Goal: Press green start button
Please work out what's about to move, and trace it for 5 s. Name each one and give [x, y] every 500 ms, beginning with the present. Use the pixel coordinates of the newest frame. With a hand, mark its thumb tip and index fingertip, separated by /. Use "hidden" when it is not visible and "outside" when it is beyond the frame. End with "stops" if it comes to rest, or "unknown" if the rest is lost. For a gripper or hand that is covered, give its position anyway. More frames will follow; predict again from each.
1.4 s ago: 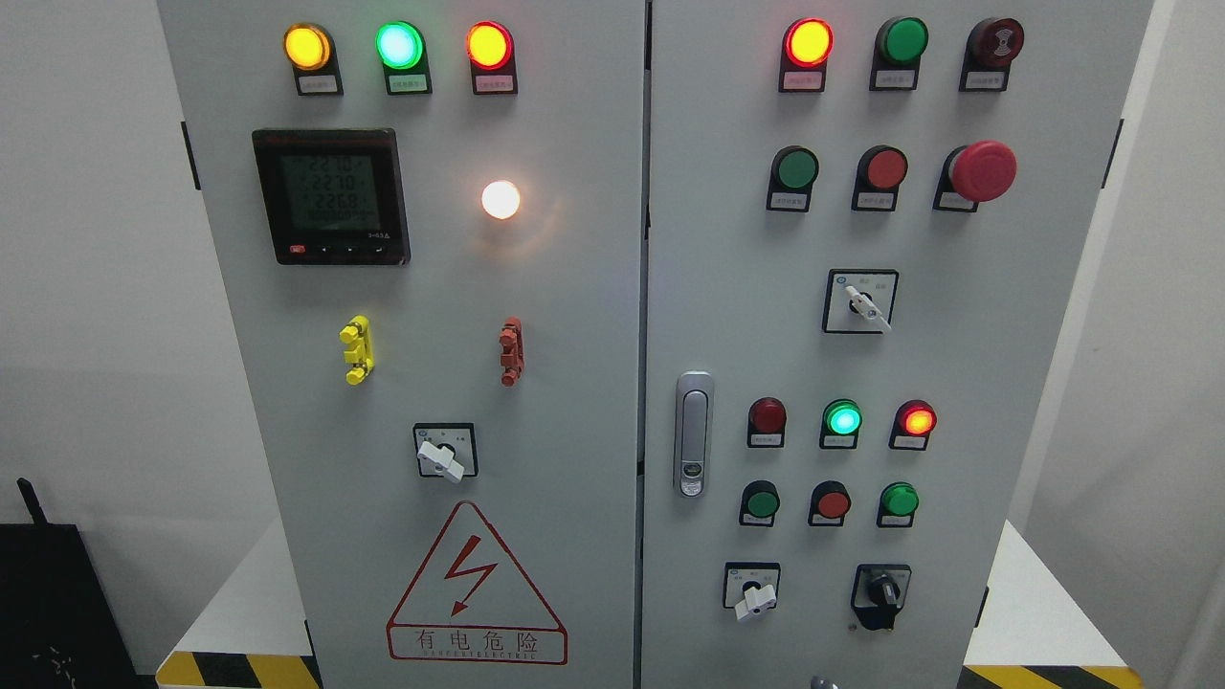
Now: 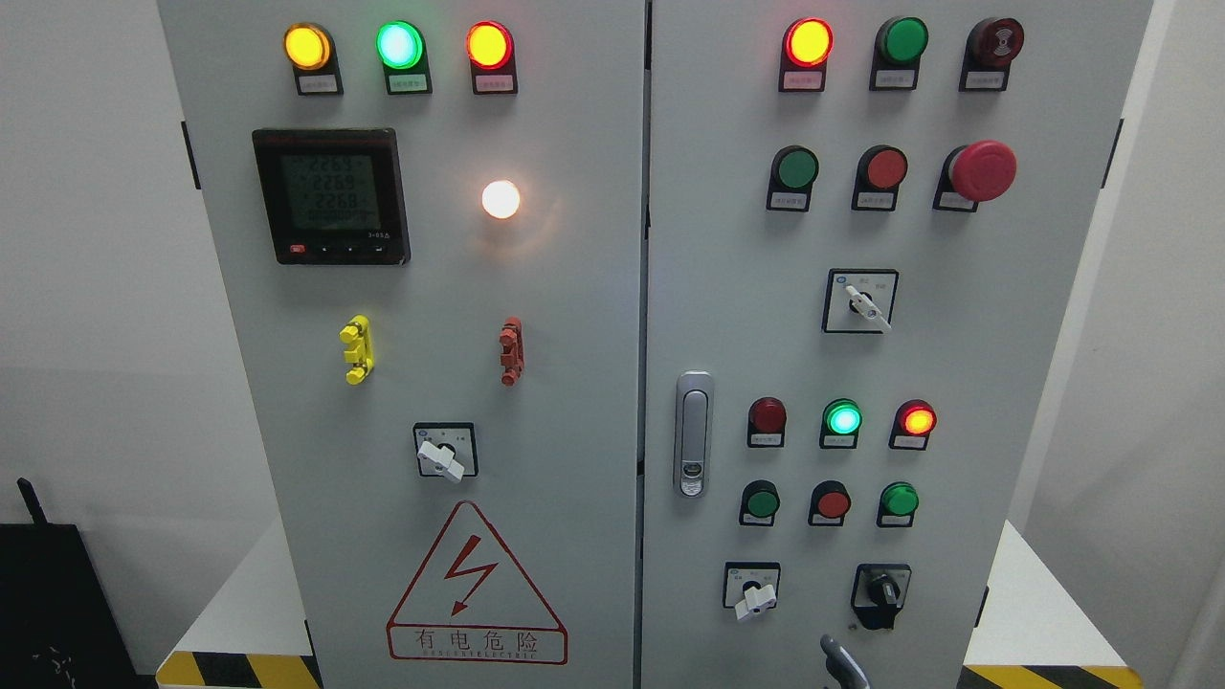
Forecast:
robot hand: [796, 687]/[825, 641] [786, 687]/[814, 606] [776, 687]/[809, 576] [770, 676]/[820, 562] [769, 637]/[811, 531] [753, 618]/[790, 516] [750, 610]/[777, 512] [747, 601]/[764, 508] [740, 598]/[759, 504] [734, 596]/[756, 502] [742, 603]/[767, 510]

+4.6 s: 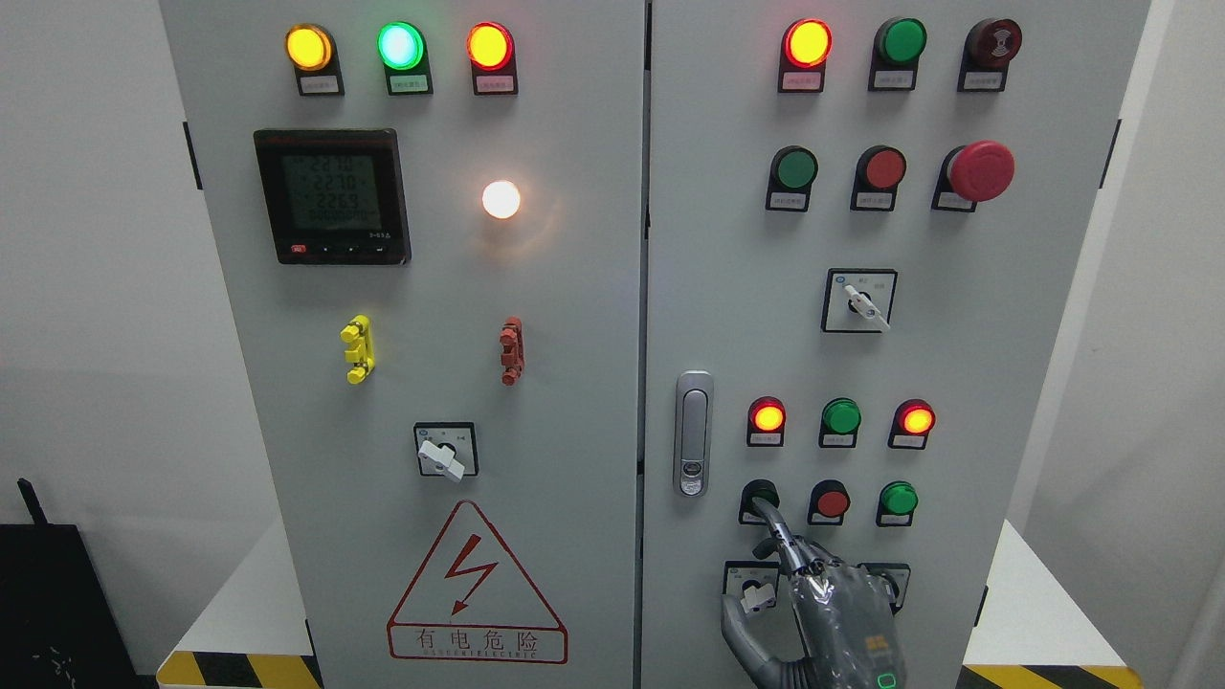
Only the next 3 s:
robot hand: [733, 595]/[756, 501] [744, 605]/[770, 512] [768, 622]/[794, 530] [792, 667]/[830, 570] [808, 687]/[850, 601] [801, 687]/[837, 612] [796, 687]/[833, 612]

